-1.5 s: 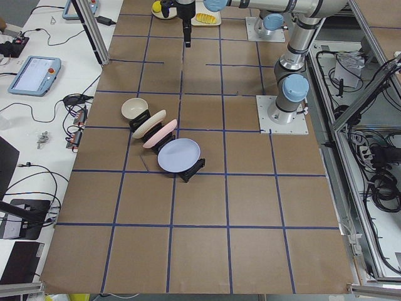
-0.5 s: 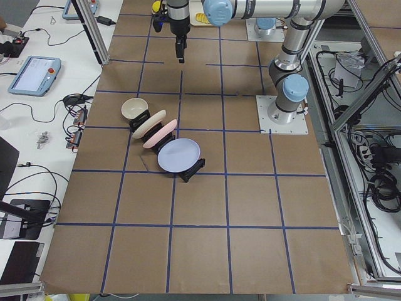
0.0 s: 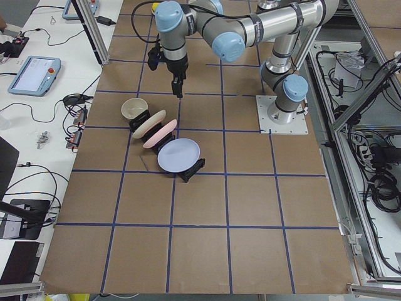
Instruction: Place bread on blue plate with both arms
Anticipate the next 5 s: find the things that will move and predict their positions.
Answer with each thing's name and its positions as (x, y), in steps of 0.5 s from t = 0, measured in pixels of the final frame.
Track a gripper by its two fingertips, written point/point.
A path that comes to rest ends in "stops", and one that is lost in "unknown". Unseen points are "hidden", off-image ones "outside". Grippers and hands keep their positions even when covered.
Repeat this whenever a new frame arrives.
blue plate: (179, 155) (179, 155) (179, 155) (179, 155) (179, 155) (179, 155) (179, 155) (180, 153) (184, 142) (187, 131) (188, 103)
yellow bread roll: hidden hidden hidden (206, 19) (206, 19) (206, 18) (207, 12) (207, 6) hidden hidden hidden
robot's left gripper: (181, 96)/(184, 79) (180, 133)/(184, 114) (173, 169)/(178, 148) (167, 174)/(172, 155) (169, 172)/(174, 154) (171, 176)/(175, 159) (173, 171)/(175, 165) (171, 169)/(171, 167) (173, 164)/(173, 162) (181, 145)/(182, 143) (176, 109)/(176, 107)
robot's right gripper: (199, 5)/outside (203, 15)/(208, 9) (203, 18)/(207, 13) (203, 22)/(207, 17) (204, 22)/(206, 19) (204, 21)/(205, 20) (204, 17)/(204, 16) (206, 5)/(207, 4) outside outside outside

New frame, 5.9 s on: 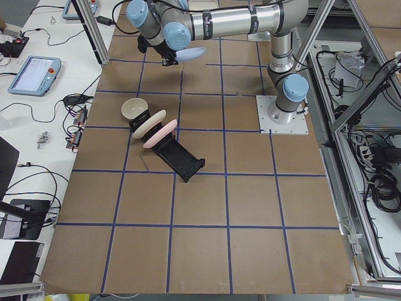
blue plate: (190, 55) (189, 54) (188, 53) (185, 56) (182, 61) stops
yellow bread roll: hidden hidden hidden hidden hidden hidden (185, 28) (183, 37) (181, 46) (179, 53) (180, 57)
robot's left gripper: (179, 63)/(179, 61) (184, 61)/(184, 59) (184, 60)/(184, 59) (179, 61)/(180, 60) (172, 64)/(174, 52) (173, 62)/(176, 49) (183, 54)/(186, 42) (183, 48)/(186, 36) stops
robot's right gripper: outside outside outside outside outside (185, 10)/(185, 10) (184, 30)/(184, 29) (184, 45)/(184, 44) (179, 53)/(179, 52) (179, 57)/(179, 56) (180, 60)/(180, 58)

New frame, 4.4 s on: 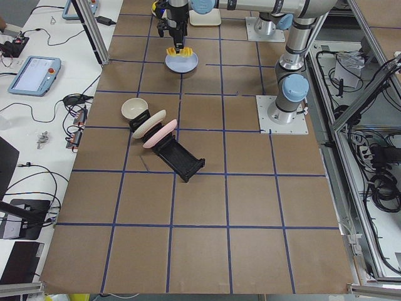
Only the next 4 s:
yellow bread roll: (179, 52) (180, 56) (181, 59) (182, 61) stops
robot's left gripper: (182, 50)/(185, 38) (181, 50)/(184, 37) (180, 48)/(183, 36) (180, 47)/(183, 35) (180, 45)/(184, 33) stops
robot's right gripper: (179, 56)/(179, 55) (180, 59)/(180, 58) (181, 62)/(179, 55) (181, 60)/(179, 51) (177, 41)/(176, 31) (175, 8)/outside outside outside outside

